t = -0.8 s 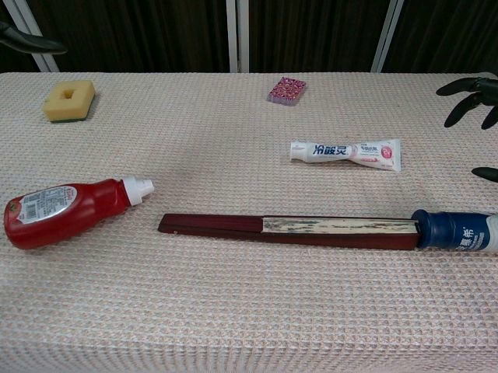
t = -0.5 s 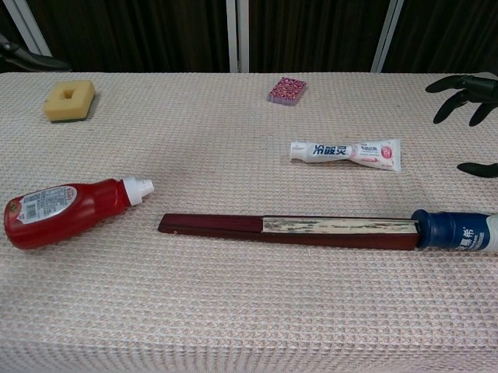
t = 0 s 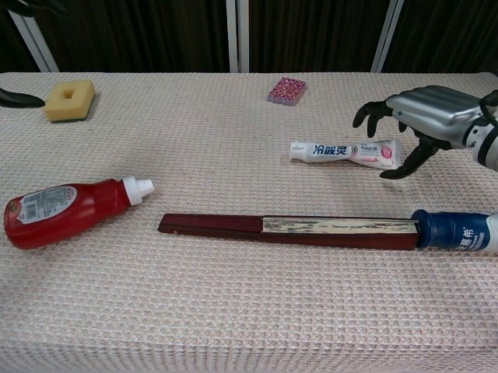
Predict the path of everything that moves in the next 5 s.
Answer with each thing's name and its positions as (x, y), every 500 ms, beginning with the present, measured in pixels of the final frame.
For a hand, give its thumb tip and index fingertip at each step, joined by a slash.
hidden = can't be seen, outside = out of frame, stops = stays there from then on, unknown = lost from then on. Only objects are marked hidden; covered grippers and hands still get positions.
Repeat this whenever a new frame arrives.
white toothpaste tube: (346, 153) (346, 151) (346, 147) (333, 121) (296, 89) (260, 69) (255, 71) (252, 72) (247, 69) (247, 72) (248, 77)
left robot hand: (44, 103)/(68, 12) (34, 104)/(56, 14) (28, 106)/(49, 17) (39, 89)/(58, 7) (103, 65)/(118, 0) (182, 49)/(192, 0) (197, 46)/(208, 2) (203, 38)/(212, 9) (201, 35)/(209, 17) (200, 37)/(205, 18) (197, 39)/(202, 21)
right robot hand: (381, 176)/(355, 126) (354, 163)/(339, 134) (344, 153)/(335, 134) (331, 125)/(326, 104) (298, 94)/(294, 69) (264, 75)/(260, 47) (260, 76)/(255, 49) (257, 77)/(252, 49) (252, 75)/(248, 48) (251, 77)/(247, 50) (252, 83)/(247, 56)

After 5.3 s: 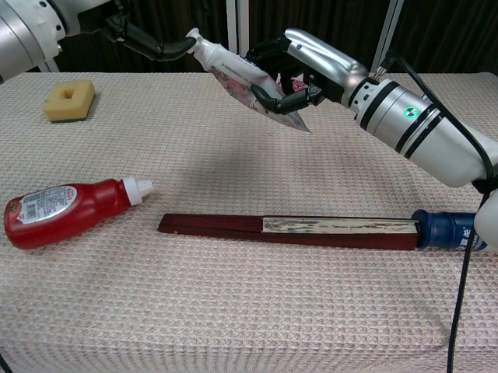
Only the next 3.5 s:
white toothpaste tube: (248, 81) (248, 89) (249, 91) (249, 91) (278, 105) (316, 133) (328, 150) (331, 155)
left robot hand: (195, 40)/(200, 23) (191, 38)/(195, 27) (183, 32)/(197, 27) (191, 38)/(208, 30) (154, 15)/(170, 6) (109, 23)/(124, 9) (72, 27)/(86, 6) outside
right robot hand: (252, 86)/(247, 60) (251, 94)/(244, 66) (251, 96)/(244, 68) (252, 96)/(244, 68) (281, 109)/(272, 84) (317, 135)/(299, 112) (338, 149)/(298, 106) outside

